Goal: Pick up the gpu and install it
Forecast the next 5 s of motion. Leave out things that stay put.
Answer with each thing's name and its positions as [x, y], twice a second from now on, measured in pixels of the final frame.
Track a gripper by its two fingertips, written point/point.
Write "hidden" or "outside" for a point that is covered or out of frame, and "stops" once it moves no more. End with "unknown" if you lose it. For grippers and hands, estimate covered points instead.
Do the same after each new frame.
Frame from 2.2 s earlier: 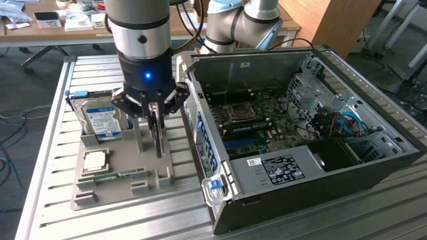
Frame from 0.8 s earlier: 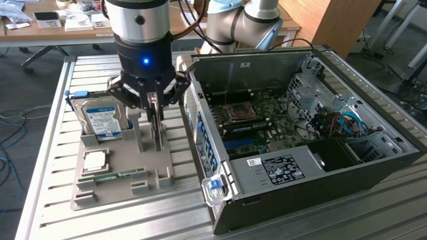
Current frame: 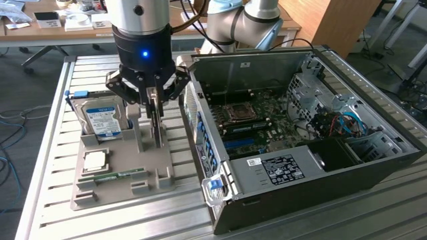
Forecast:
graphics card with black fan: [155, 118] [155, 118] [155, 118] [155, 116] [155, 114] [154, 110] [154, 105] [154, 101] [153, 101] stops
gripper: [160, 114]/[151, 115] [160, 113]/[151, 114] [160, 113]/[151, 114] [160, 113]/[151, 114] [160, 111]/[151, 112] [159, 107]/[150, 108] [159, 102]/[149, 103] [158, 99]/[149, 100] [158, 98]/[149, 99] [158, 98]/[149, 99] [158, 95]/[148, 96]

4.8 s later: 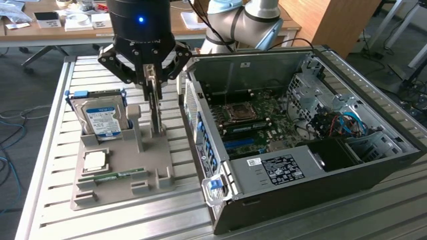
graphics card with black fan: [153, 99] [153, 95] [154, 93] [158, 93] [162, 92] [166, 92] [171, 91] [176, 91] [181, 90] [187, 90] [195, 89]
gripper: [158, 97]/[148, 98] [158, 92]/[148, 93] [158, 92]/[148, 93] [160, 91]/[151, 92] [164, 91]/[155, 92] [169, 90]/[159, 91] [173, 90]/[164, 91] [177, 89]/[167, 90] [181, 88]/[172, 89] [188, 87]/[178, 88] [196, 86]/[187, 87]

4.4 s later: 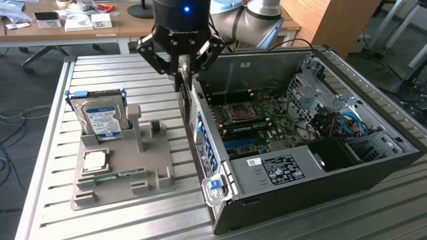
graphics card with black fan: [185, 90] [193, 89] [202, 88] [210, 87] [220, 85] [230, 84] [240, 83] [250, 81] [258, 80] [263, 79] [268, 79]
gripper: [186, 88]/[177, 89] [194, 86]/[185, 87] [203, 85]/[194, 86] [211, 83]/[203, 84] [222, 82]/[213, 83] [233, 80]/[224, 81] [243, 79]/[235, 79] [253, 77]/[245, 78] [263, 76]/[255, 77] [271, 75]/[263, 75] [277, 74]/[269, 75]

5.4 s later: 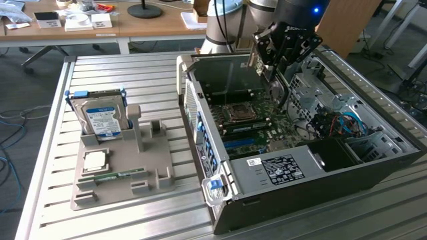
graphics card with black fan: [272, 78] [273, 78] [278, 77] [283, 76] [286, 75] [290, 74] [293, 74] [296, 73] [299, 72] [302, 72] [305, 71]
gripper: [278, 74]/[270, 75] [278, 74]/[271, 74] [283, 73]/[276, 74] [289, 72]/[281, 73] [294, 72]/[287, 72] [298, 71]/[291, 72] [302, 70]/[295, 71] [305, 70]/[298, 70] [306, 70]/[299, 70] [307, 69]/[300, 70] [311, 69]/[304, 70]

